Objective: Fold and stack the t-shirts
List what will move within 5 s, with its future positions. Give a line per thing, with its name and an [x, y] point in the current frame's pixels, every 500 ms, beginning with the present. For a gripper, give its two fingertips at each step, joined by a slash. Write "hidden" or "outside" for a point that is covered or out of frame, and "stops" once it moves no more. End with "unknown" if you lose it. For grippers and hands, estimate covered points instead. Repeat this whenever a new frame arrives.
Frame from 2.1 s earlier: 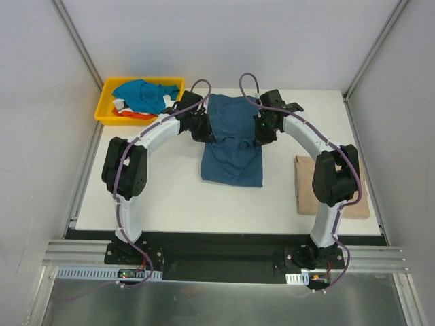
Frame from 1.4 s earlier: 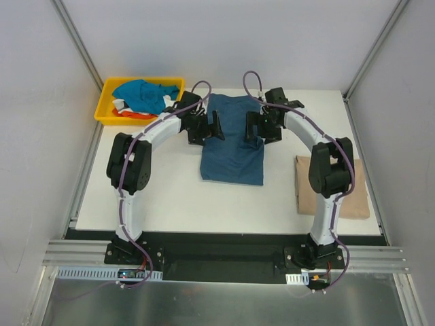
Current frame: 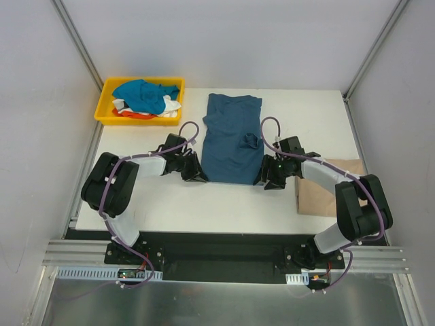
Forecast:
dark blue t-shirt: [233, 139] [233, 139] [230, 145] [227, 166] [227, 171] [227, 165] [226, 156] [223, 152] [222, 151] [224, 156] [230, 180]
robot's left gripper: [208, 179]/[208, 179] [208, 180]/[208, 179] [200, 186]/[201, 186] [196, 204]/[196, 204] [190, 189]/[190, 189] [191, 157]/[192, 157] [194, 137]/[195, 136] [186, 132]/[205, 125] [203, 134]/[221, 129] [207, 152]/[224, 145] [207, 180]/[224, 174]
robot's right gripper: [254, 184]/[264, 188] [256, 185]/[257, 186] [258, 190]/[258, 190] [258, 210]/[258, 210] [261, 194]/[261, 194] [261, 160]/[262, 160] [258, 140]/[258, 140] [252, 122]/[266, 129] [231, 142]/[244, 146] [230, 158]/[243, 166] [235, 184]/[249, 190]

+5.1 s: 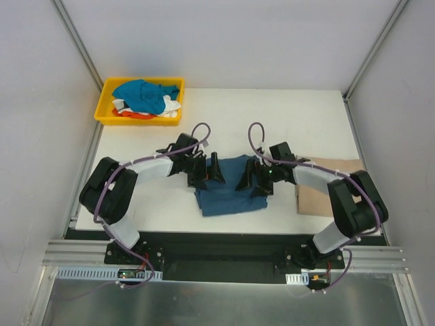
dark blue t-shirt: [231, 186] [233, 191] [235, 194] [235, 194] [235, 194] [241, 195] [248, 195] [265, 192] [295, 183] [309, 176] [318, 171]
robot's left gripper: [207, 186]/[224, 181] [197, 176]/[216, 174] [166, 165]/[188, 159] [161, 171]/[182, 164] [162, 170]/[184, 163] [164, 172]/[185, 165] stops
robot's right gripper: [236, 190]/[251, 195] [251, 187]/[271, 185] [275, 174]/[298, 177] [258, 189]/[281, 188] [252, 194]/[273, 193] [247, 198]/[262, 197] [252, 199]/[253, 199] [288, 189]/[289, 189] [314, 178]/[315, 178] [324, 168]/[325, 168] [332, 163]/[333, 163]

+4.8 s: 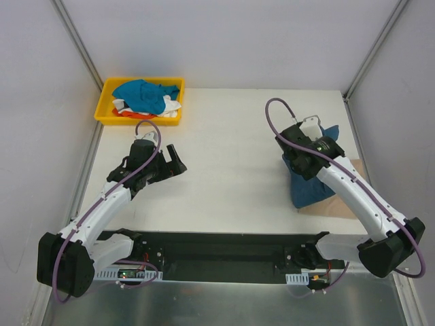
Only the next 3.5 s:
dark blue t-shirt: [313, 170] [322, 174] [326, 179] [329, 183] [333, 184] [335, 185] stops
robot's right gripper: [328, 163]/[329, 163] [338, 170]/[339, 170] [341, 171]/[343, 170] [341, 175]/[343, 175] [344, 177]/[361, 177] [336, 169]/[360, 179] [299, 154]/[321, 162] [267, 169]/[288, 170]

